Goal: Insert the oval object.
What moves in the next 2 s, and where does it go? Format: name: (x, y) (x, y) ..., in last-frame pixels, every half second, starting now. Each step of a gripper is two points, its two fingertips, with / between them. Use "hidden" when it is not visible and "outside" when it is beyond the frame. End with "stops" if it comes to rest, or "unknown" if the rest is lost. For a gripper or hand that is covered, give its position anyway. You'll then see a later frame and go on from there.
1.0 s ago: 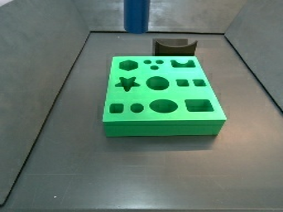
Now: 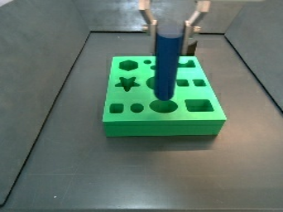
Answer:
blue oval peg: (167, 62) (167, 65) (167, 69) (166, 76) (166, 83)
robot gripper: (153, 55)/(183, 55) (154, 55)/(183, 60) (157, 57)/(181, 67) (161, 63)/(178, 76) (166, 70)/(174, 85)

